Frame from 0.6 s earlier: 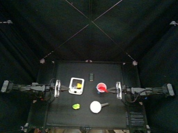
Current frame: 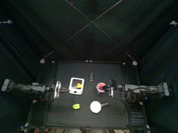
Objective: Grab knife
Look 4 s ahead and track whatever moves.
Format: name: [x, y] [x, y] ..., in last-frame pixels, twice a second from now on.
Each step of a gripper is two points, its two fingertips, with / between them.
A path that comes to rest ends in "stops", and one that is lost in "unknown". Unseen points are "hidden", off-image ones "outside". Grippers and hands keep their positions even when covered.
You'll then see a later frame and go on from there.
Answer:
right gripper: [99, 89]/[99, 88] [100, 91]/[102, 87] [100, 94]/[105, 86] [101, 98]/[105, 90] [101, 97]/[104, 90] [102, 95]/[105, 89] [103, 92]/[104, 88] [103, 90]/[104, 88] [103, 89]/[104, 87]

